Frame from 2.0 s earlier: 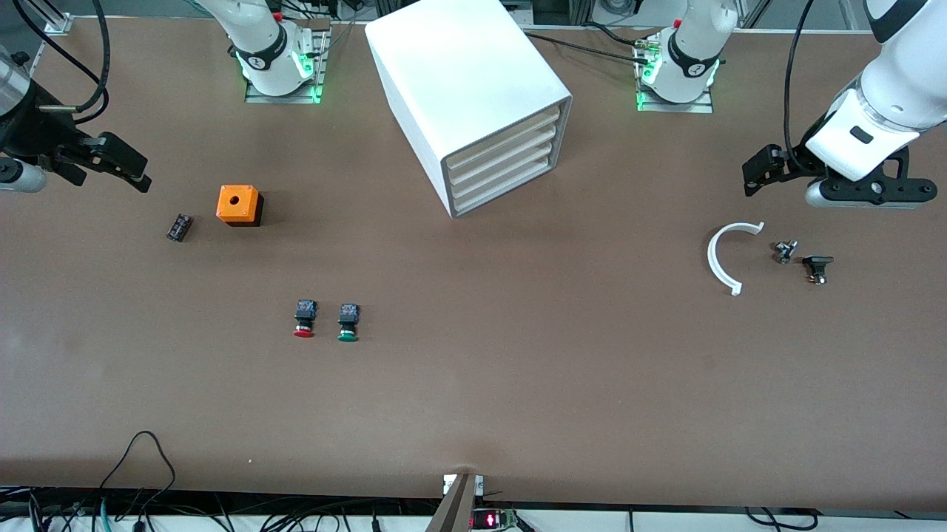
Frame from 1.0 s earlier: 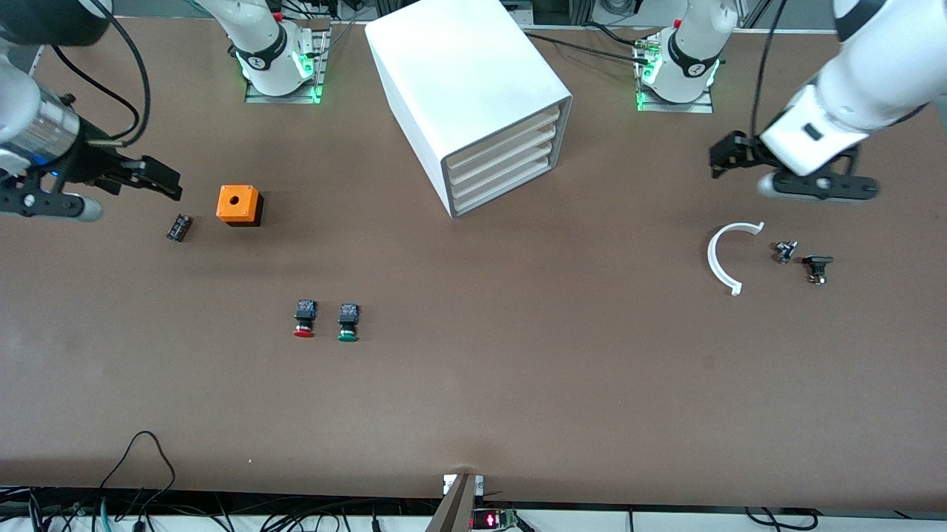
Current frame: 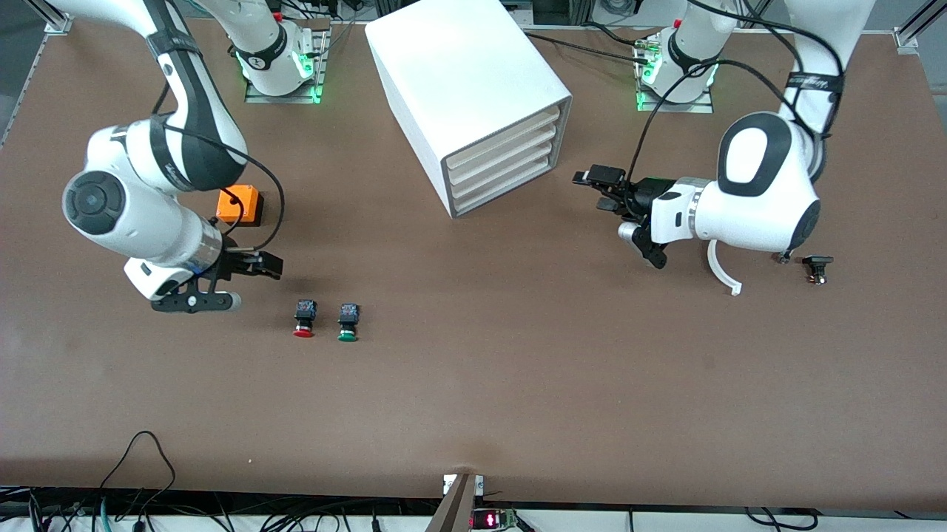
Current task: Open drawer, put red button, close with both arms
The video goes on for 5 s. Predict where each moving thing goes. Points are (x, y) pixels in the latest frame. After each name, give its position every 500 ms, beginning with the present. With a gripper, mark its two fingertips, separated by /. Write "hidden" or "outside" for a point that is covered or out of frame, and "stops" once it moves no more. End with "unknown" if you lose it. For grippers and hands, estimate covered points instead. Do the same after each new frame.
red push button: (305, 318) (305, 318) (305, 318) (305, 318) (304, 319) (302, 320) (316, 315) (340, 305) (385, 277) (457, 228) (485, 219)
white drawer: (484, 121) (484, 121) (484, 121) (484, 121) (484, 121) (484, 121) (496, 139) (516, 169) (527, 185) stops
robot's left gripper: (575, 178)/(597, 202) (550, 159)/(557, 181) (539, 154)/(541, 172) (527, 146)/(528, 163) (514, 146)/(515, 156) (514, 148)/(514, 152) (523, 164)/(523, 167) (555, 202)/(555, 205) (564, 214)/(565, 220) (582, 212)/(588, 227) (627, 209)/(650, 220)
robot's right gripper: (230, 277)/(275, 277) (256, 295)/(297, 294) (276, 307)/(315, 306) (284, 311)/(322, 310) (295, 312)/(315, 311) (297, 314)/(313, 313) (296, 311)/(312, 314) (325, 292)/(340, 301) (392, 263)/(406, 277) (460, 218)/(473, 233) (517, 185)/(528, 200)

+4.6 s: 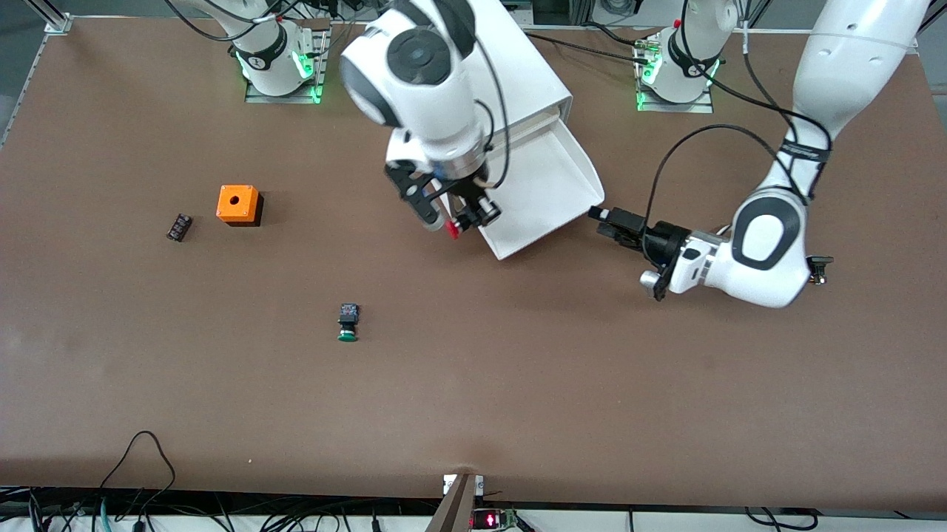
red push button: (468, 220) (489, 219) (510, 217) (530, 216) (530, 217) (530, 217) (530, 217) (530, 217) (523, 208) (502, 182) (490, 162)
white drawer: (527, 185) (527, 185) (527, 185) (527, 185) (527, 185) (527, 185) (527, 185) (527, 185) (518, 176) (499, 149) (487, 128)
robot's left gripper: (589, 212)/(597, 227) (634, 210)/(659, 220) (676, 226)/(720, 234) (692, 262)/(745, 271) (690, 269)/(743, 268) (650, 283)/(696, 272) (586, 282)/(624, 267) (555, 255)/(591, 239) (534, 234)/(571, 220) (512, 208)/(549, 195) (498, 186)/(535, 174)
robot's right gripper: (472, 209)/(484, 224) (523, 188)/(533, 203) (534, 204)/(543, 218) (533, 202)/(545, 221) (524, 202)/(545, 235) (464, 237)/(497, 268) (378, 277)/(420, 295) (296, 301)/(340, 311) (235, 288)/(281, 296) (194, 260)/(243, 265) (139, 228)/(193, 235)

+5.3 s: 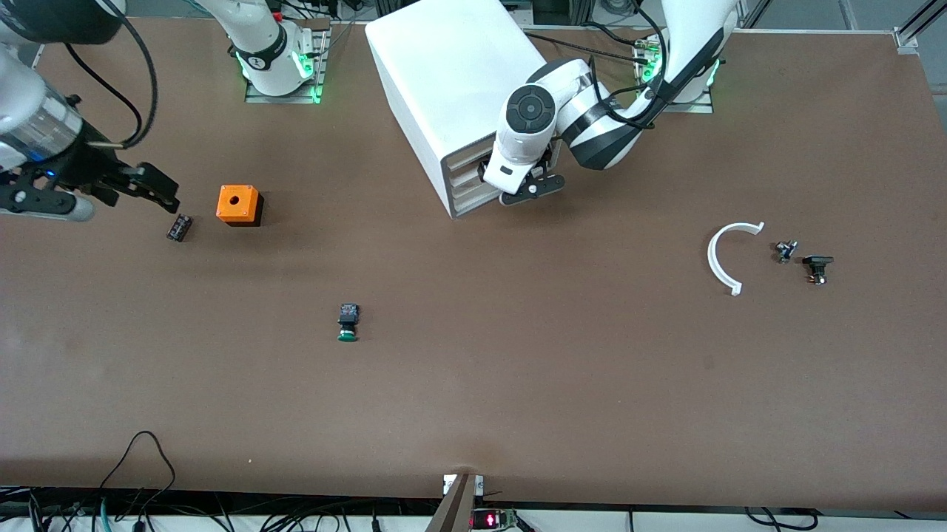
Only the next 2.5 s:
robot's left gripper: (493, 177)/(530, 165) (497, 185)/(535, 172) (549, 200)/(594, 191) (616, 194)/(669, 192) (729, 221)/(788, 227) (762, 209)/(822, 213)
robot's right gripper: (116, 203)/(172, 210) (100, 184)/(158, 189) (95, 181)/(153, 187) (83, 187)/(142, 193) stops

